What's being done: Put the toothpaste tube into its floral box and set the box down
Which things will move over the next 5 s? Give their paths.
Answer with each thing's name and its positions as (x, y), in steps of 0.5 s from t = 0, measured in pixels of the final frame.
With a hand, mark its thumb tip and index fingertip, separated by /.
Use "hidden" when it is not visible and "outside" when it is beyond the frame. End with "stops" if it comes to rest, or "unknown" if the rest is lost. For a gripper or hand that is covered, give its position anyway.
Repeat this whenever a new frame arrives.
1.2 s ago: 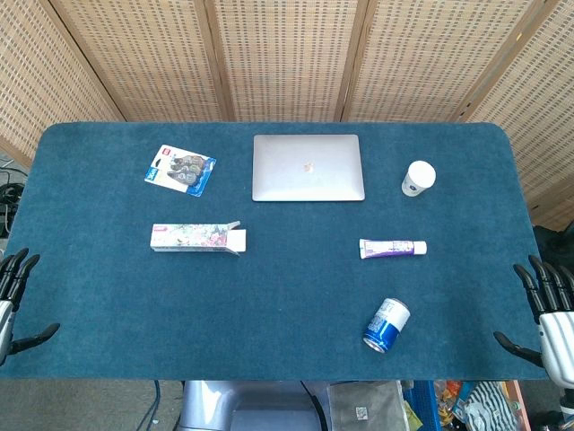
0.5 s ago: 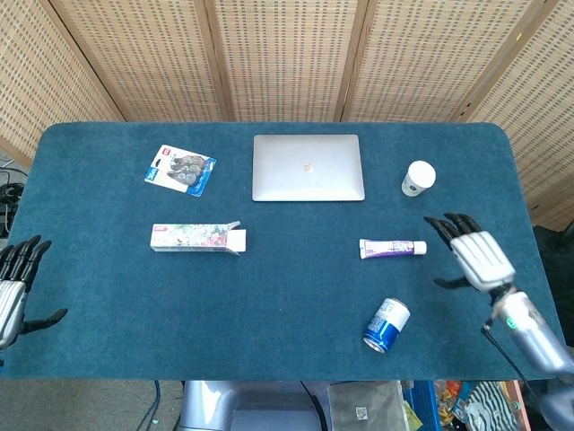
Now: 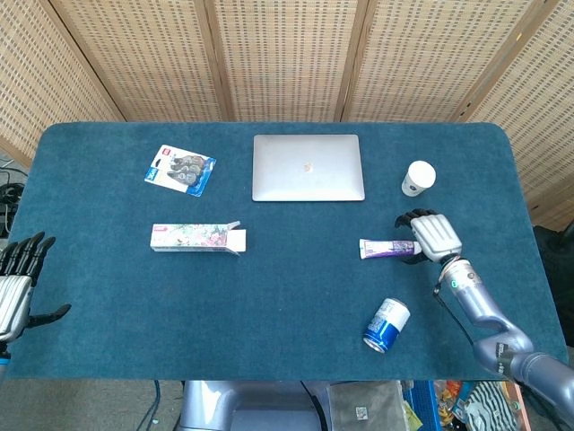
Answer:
purple toothpaste tube: (393, 249) (393, 249) (393, 246) (392, 249) (399, 258) (401, 259) (398, 248) (390, 226) (371, 216) (354, 221) (345, 225)
floral toothpaste box: (196, 238) (196, 238) (196, 238) (196, 238) (196, 238) (200, 237) (218, 229) (256, 220) (294, 221) (302, 223) (311, 228)
left robot hand: (70, 306)/(55, 238) (71, 304)/(56, 236) (73, 304)/(58, 235) (101, 278)/(100, 213) (159, 254)/(176, 198) (194, 255)/(212, 211) (217, 244)/(226, 210) (259, 236)/(266, 201) (295, 239)/(305, 202) (304, 240)/(315, 204) (318, 244)/(324, 206)
right robot hand: (401, 260)/(396, 224) (399, 260)/(396, 228) (404, 257)/(405, 239) (404, 261)/(406, 244) (411, 269)/(414, 252) (413, 269)/(416, 253) (411, 259)/(413, 241) (402, 238)/(404, 218) (383, 227)/(382, 206) (374, 234)/(365, 206) (365, 239)/(329, 182)

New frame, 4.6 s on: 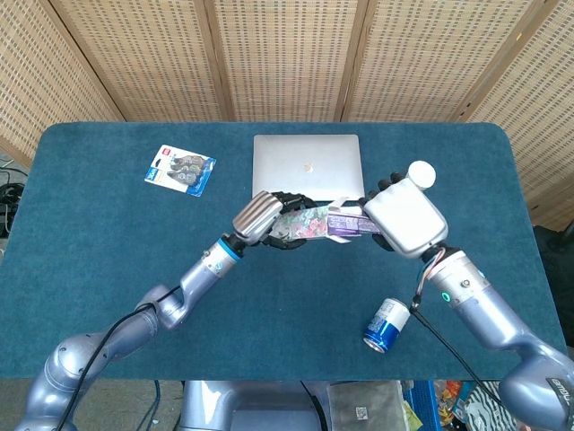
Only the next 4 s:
purple toothpaste tube: (351, 223) (343, 225) (334, 210) (331, 205) hidden hidden hidden hidden hidden
floral toothpaste box: (303, 224) (313, 229) (325, 218) (324, 220) (299, 221) (250, 231) (220, 242) stops
left robot hand: (306, 241)/(317, 205) (321, 245)/(326, 207) (322, 237)/(320, 194) (320, 239)/(317, 194) (298, 240)/(307, 200) (248, 247)/(263, 213) (213, 251)/(232, 210) (144, 268)/(145, 212) (81, 286)/(62, 221)
right robot hand: (373, 236)/(362, 207) (363, 240)/(321, 176) (418, 194)/(396, 113) (463, 187)/(457, 101) (470, 196)/(466, 114) (466, 215)/(460, 140) (463, 232)/(456, 161) (471, 263)/(471, 196) (479, 290)/(484, 225)

